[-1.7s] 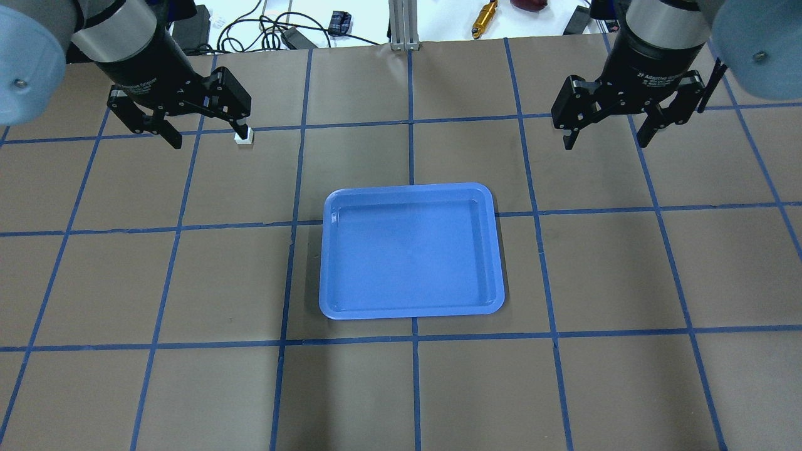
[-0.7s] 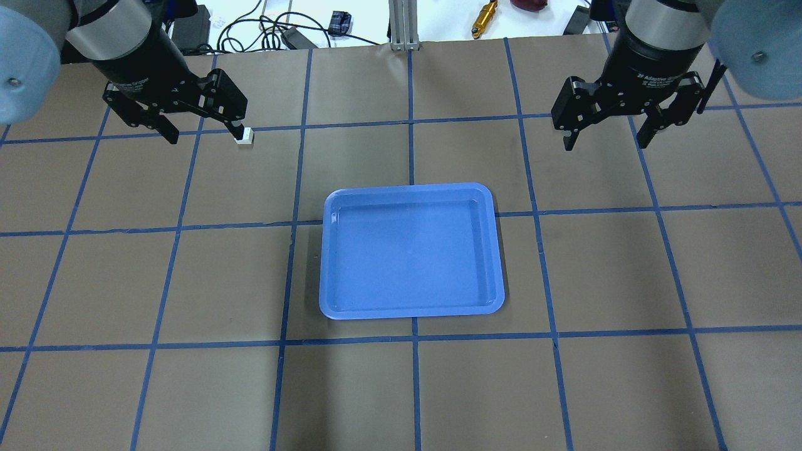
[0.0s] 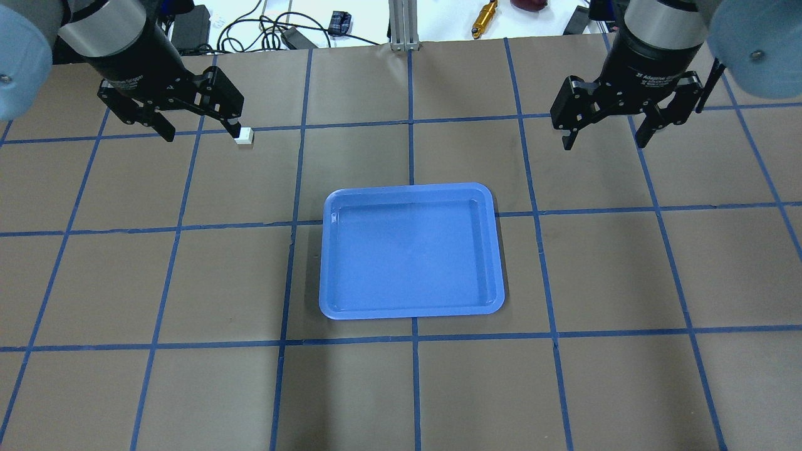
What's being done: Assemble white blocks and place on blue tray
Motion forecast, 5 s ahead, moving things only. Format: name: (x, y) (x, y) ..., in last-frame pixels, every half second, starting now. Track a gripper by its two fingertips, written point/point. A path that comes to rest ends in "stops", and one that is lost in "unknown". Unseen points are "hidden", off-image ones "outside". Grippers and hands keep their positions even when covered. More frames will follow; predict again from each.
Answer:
robot's left gripper: (176, 136)/(236, 132) (181, 113)/(238, 112) (189, 97)/(232, 102) (179, 98)/(207, 112) (176, 108)/(200, 126) (183, 110)/(204, 134) (202, 110)/(212, 141) (223, 110)/(222, 142) (240, 113)/(234, 145) (245, 116)/(239, 147) (242, 119)/(236, 146)
robot's right gripper: (568, 146)/(635, 144) (568, 145)/(634, 143) (568, 145)/(634, 140) (571, 137)/(631, 121) (604, 126)/(648, 97) (612, 112)/(639, 77) (614, 109)/(630, 73) (610, 109)/(618, 73) (602, 111)/(606, 77) (592, 115)/(594, 82) (583, 116)/(584, 85)

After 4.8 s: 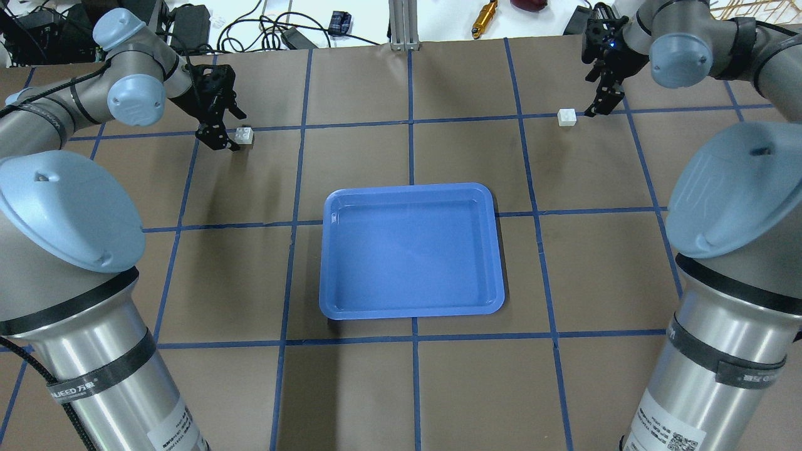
small white block: (244, 135) (244, 132) (243, 128) (263, 123) (306, 133) (360, 181) (387, 230) (397, 253) stops
small white block: (566, 116) (566, 116) (566, 116) (566, 116) (566, 116) (565, 114) (561, 109) (541, 99) (518, 123) (501, 160) (476, 189)
robot's left gripper: (243, 119)/(238, 148) (242, 122)/(237, 145) (241, 125)/(238, 137) (257, 120)/(254, 133) (300, 130)/(296, 143) (355, 176)/(354, 191) (380, 228)/(381, 244) (393, 247)/(394, 263) (396, 250)/(396, 266) (393, 249)/(394, 268) (390, 241)/(391, 272)
robot's right gripper: (588, 114)/(589, 81) (579, 123)/(580, 93) (577, 129)/(577, 100) (574, 129)/(574, 102) (573, 127)/(573, 104) (570, 123)/(570, 110) (568, 118)/(567, 106) (544, 104)/(543, 91) (522, 132)/(522, 118) (505, 170)/(505, 155) (480, 199)/(481, 183)

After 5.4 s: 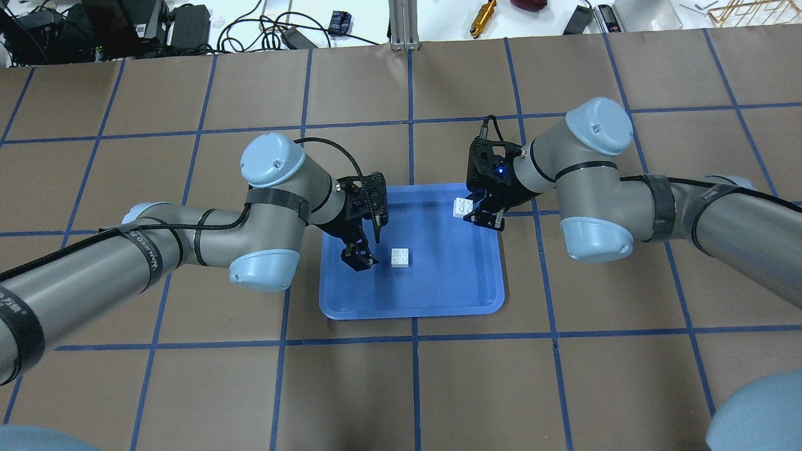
small white block: (462, 208) (448, 232) (441, 243) (434, 249) (428, 253) (425, 255) (424, 254) (419, 256) (416, 258) stops
robot's left gripper: (373, 221)/(376, 261) (361, 212)/(366, 251) (368, 234)/(369, 252) (367, 241)/(368, 248) (369, 240)/(370, 249) (375, 244)/(375, 245) (384, 253)/(384, 254) stops
robot's right gripper: (467, 219)/(468, 203) (452, 244)/(453, 228) (445, 256)/(447, 240) (441, 257)/(444, 241) (431, 265)/(433, 249) (431, 265)/(433, 249) (429, 264)/(431, 248) (421, 268)/(424, 252) stops

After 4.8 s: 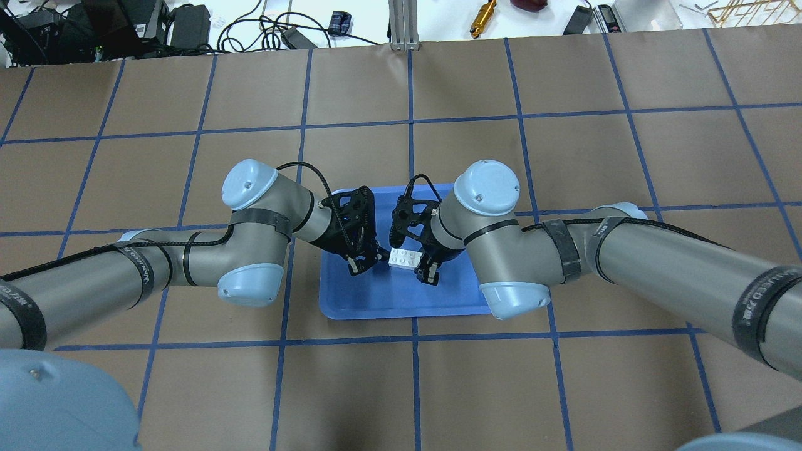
robot's left gripper: (387, 257)/(387, 257) (387, 257)/(387, 257) (387, 257)/(387, 257) (387, 256)/(387, 257) (386, 253)/(386, 253) (372, 220)/(375, 239) (340, 167)/(350, 200) (278, 149)/(303, 179) (190, 148)/(239, 169) (128, 135)/(190, 147) (161, 126)/(222, 125)
robot's right gripper: (419, 272)/(422, 256) (418, 272)/(421, 256) (417, 273)/(421, 253) (417, 279)/(426, 241) (420, 266)/(433, 225) (449, 226)/(479, 194) (499, 191)/(545, 179) (529, 181)/(586, 183) (547, 194)/(612, 201) (562, 181)/(631, 188) (563, 167)/(633, 173)

